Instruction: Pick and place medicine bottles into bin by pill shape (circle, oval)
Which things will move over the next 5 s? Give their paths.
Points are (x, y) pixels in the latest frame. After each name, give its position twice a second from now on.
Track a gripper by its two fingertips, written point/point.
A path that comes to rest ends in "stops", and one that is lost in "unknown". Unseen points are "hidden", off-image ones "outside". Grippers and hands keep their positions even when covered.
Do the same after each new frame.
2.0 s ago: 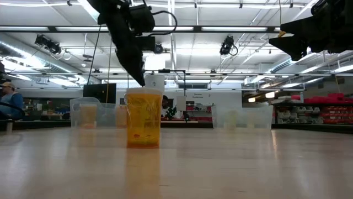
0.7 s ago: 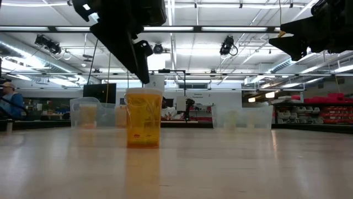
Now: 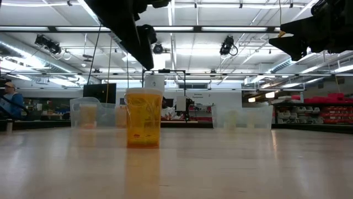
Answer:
amber pill bottle with white cap: (143, 117) (143, 117) (143, 117) (142, 117) (134, 117) (133, 93) (130, 82) (120, 87) (108, 90) (110, 100) (106, 113)
robot's left gripper: (148, 66)/(134, 46) (160, 77)/(140, 61) (167, 87)/(134, 82) (159, 94)/(130, 93) (148, 101)/(125, 101) (142, 83)/(126, 83) (136, 74)/(127, 74) (124, 80)/(119, 81) (111, 83)/(107, 83) (112, 93)/(109, 95) (106, 108)/(105, 110)
robot's right gripper: (279, 30)/(268, 43) (279, 31)/(268, 44) (279, 32)/(268, 45) (279, 35)/(268, 47) stops

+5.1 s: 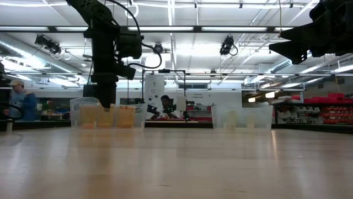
robot's left gripper: (106, 109)/(105, 111) (110, 100)/(110, 102) (127, 73)/(129, 72) (121, 65)/(123, 62) (114, 50)/(116, 43) (105, 37)/(105, 26) (99, 38)/(99, 27) (98, 31)/(92, 20) (98, 40)/(92, 31) (97, 63)/(90, 52) (97, 63)/(90, 53)
robot's right gripper: (279, 37)/(268, 49) (279, 37)/(268, 49) (279, 37)/(268, 49) (279, 37)/(268, 49) (279, 37)/(268, 49) (279, 37)/(268, 49) (279, 37)/(268, 49) (279, 37)/(268, 49) (279, 37)/(268, 49) (279, 37)/(268, 49) (280, 47)/(268, 55)

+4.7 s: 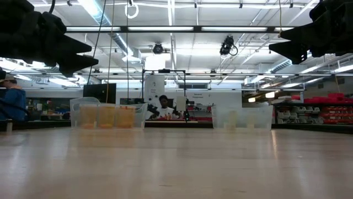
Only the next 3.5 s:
robot's right gripper: (279, 37)/(268, 49) (280, 49)/(269, 57) stops

